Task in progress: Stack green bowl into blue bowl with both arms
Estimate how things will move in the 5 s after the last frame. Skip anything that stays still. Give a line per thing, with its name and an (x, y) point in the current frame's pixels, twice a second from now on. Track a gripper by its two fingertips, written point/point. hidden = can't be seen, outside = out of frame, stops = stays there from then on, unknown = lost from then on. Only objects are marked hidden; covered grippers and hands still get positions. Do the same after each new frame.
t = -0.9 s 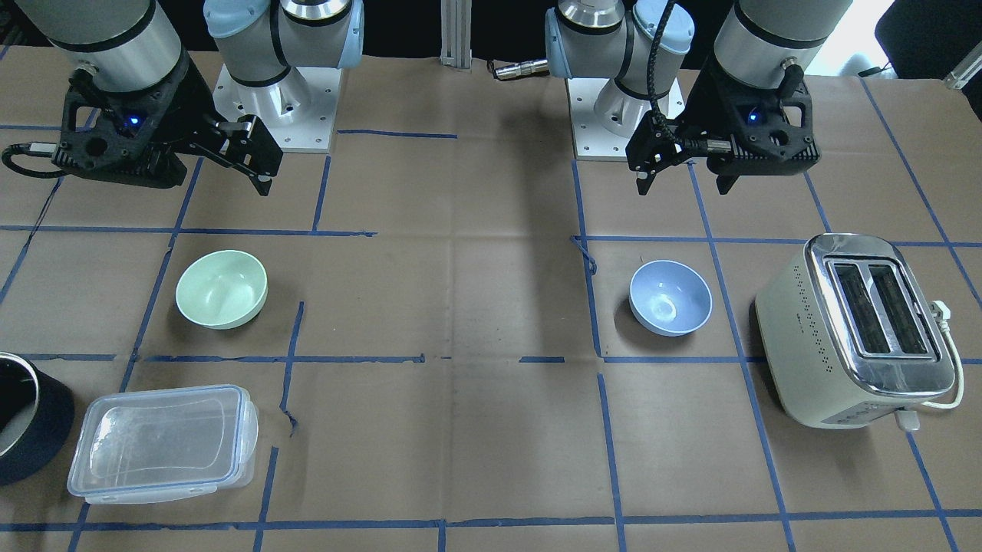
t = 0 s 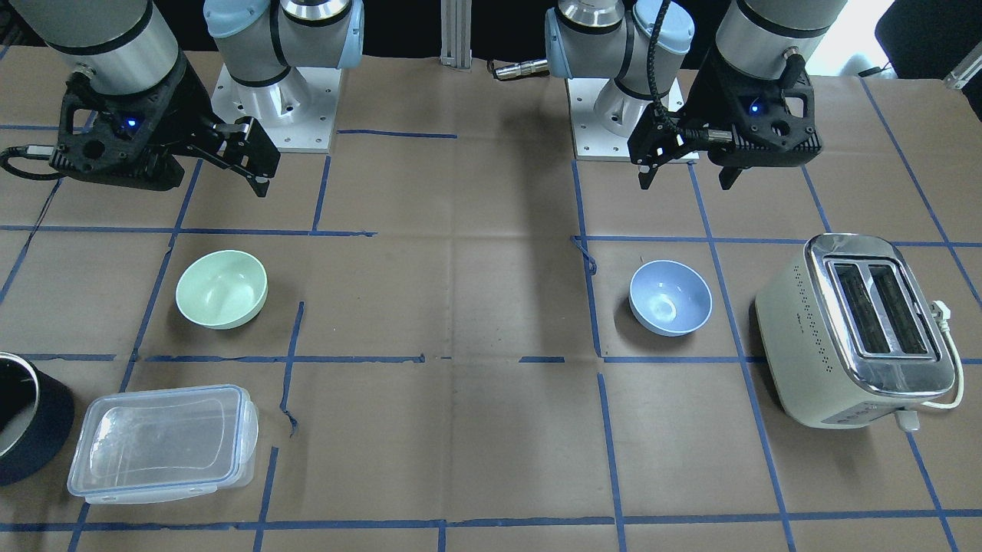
green bowl: (221, 288) (221, 288) (221, 288) (221, 288) (221, 288) (221, 288) (221, 288) (217, 288) (200, 284) (204, 271) (209, 258)
blue bowl: (671, 297) (671, 297) (671, 297) (671, 297) (671, 297) (665, 301) (626, 320) (531, 340) (463, 334) (457, 334) (451, 334)
robot's left gripper: (718, 186)/(646, 185) (721, 208)/(657, 205) (686, 270)/(632, 268) (665, 298)/(618, 297) (647, 301)/(625, 302) (638, 303)/(636, 303) (585, 312)/(582, 312) (468, 326)/(466, 326) (424, 318)/(421, 317) (428, 318)/(407, 310) (480, 300)/(423, 283)
robot's right gripper: (263, 190)/(185, 180) (210, 196)/(131, 192) (117, 205)/(41, 205) (136, 235)/(67, 236) (187, 265)/(128, 266) (212, 282)/(157, 283) (205, 288)/(163, 289) (182, 294)/(177, 294) (157, 286)/(154, 286) (129, 257)/(125, 257) (127, 244)/(123, 244)

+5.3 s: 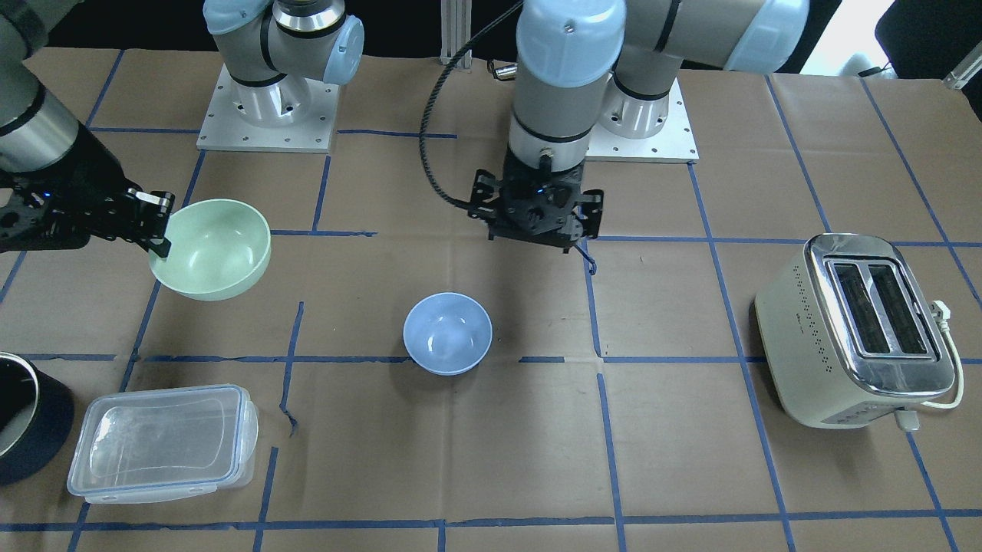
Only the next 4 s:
green bowl: (212, 248) (304, 264) (374, 286) (430, 313) (454, 326) stops
robot's left gripper: (555, 251)/(489, 239) (660, 181)/(589, 175) (693, 183)/(622, 181) (699, 188)/(627, 186) (701, 186)/(626, 184) (705, 194)/(629, 192) (704, 195)/(628, 192) (700, 190)/(625, 187) (699, 187)/(624, 184)
robot's right gripper: (164, 251)/(161, 251) (293, 267)/(289, 266) (404, 287)/(401, 287) (414, 319)/(411, 319) (409, 318)/(407, 318) (418, 326)/(388, 321) (382, 300)/(318, 291) (295, 213)/(221, 204) (275, 184)/(200, 174)

